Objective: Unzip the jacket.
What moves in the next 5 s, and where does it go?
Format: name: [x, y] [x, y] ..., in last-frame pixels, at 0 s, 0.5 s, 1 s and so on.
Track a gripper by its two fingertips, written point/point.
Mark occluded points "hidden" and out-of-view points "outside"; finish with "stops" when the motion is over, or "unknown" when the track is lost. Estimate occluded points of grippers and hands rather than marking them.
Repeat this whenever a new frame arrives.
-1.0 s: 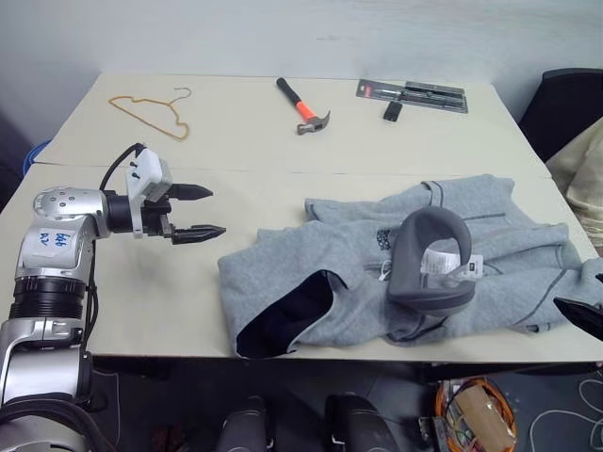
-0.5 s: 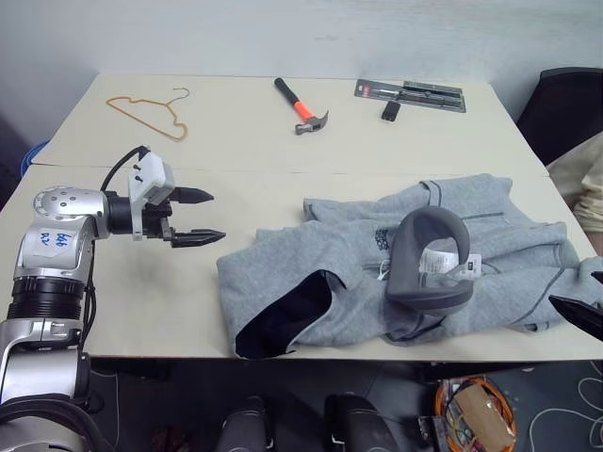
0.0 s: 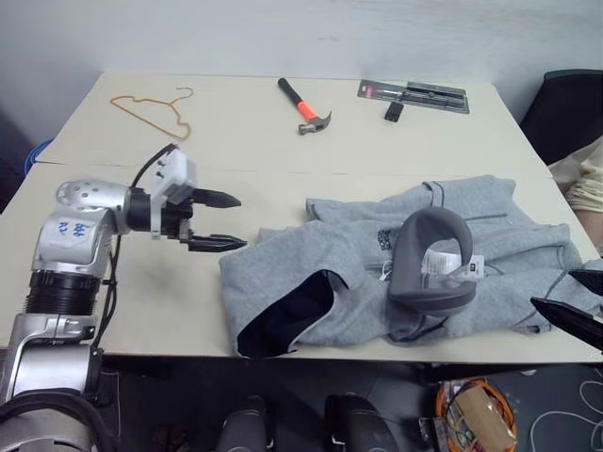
gray neck brace: [432, 262] [432, 262] [432, 262] [399, 206] [231, 137] [14, 202] [20, 253] stops
white and green paper tags: [437, 258] [437, 258] [437, 258] [437, 258] [437, 258] [437, 258] [437, 258] [437, 258] [437, 258] [437, 258] [422, 262]
left gripper: [241, 203]/[248, 243] [375, 241]/[355, 288] [439, 279]/[420, 321] [415, 227]/[405, 250] [240, 141]/[247, 156] [5, 172]/[2, 186] outside [216, 174]/[232, 221] [313, 297]/[301, 342] [311, 328]/[311, 341] [283, 321]/[283, 328]
right gripper: [568, 272]/[530, 299] [559, 283]/[522, 321] [564, 306]/[524, 342] [533, 283]/[497, 321] [447, 248]/[424, 295] [384, 243]/[375, 292] [371, 244]/[365, 292] [493, 259]/[474, 302] [536, 277]/[521, 321] [514, 274]/[518, 313] [504, 335]/[503, 344]

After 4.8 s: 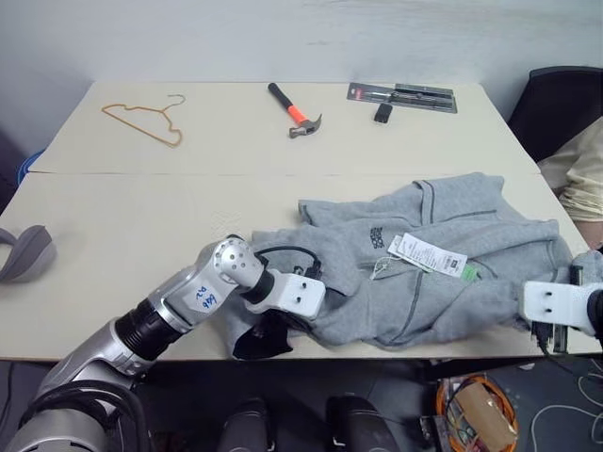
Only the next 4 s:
gray hooded zip jacket: [407, 269] [392, 287] [379, 297] stops
white and green paper tags: [432, 258] [405, 269] [388, 283] [386, 294] [385, 292] [387, 283] [392, 273] [432, 261] hidden
left gripper: [303, 325]/[305, 331] [252, 316]/[250, 322] [223, 308]/[219, 313] [231, 286]/[221, 306] [273, 256]/[256, 298] [329, 250]/[318, 290] [335, 256]/[326, 294] [337, 262]/[330, 299] [333, 263]/[328, 299]
right gripper: [526, 306]/[526, 315] [472, 380]/[469, 387] [429, 425]/[426, 432] [430, 391]/[426, 424] [421, 315]/[406, 368] [380, 278]/[360, 292] [386, 272]/[383, 277] [420, 263]/[417, 268] outside

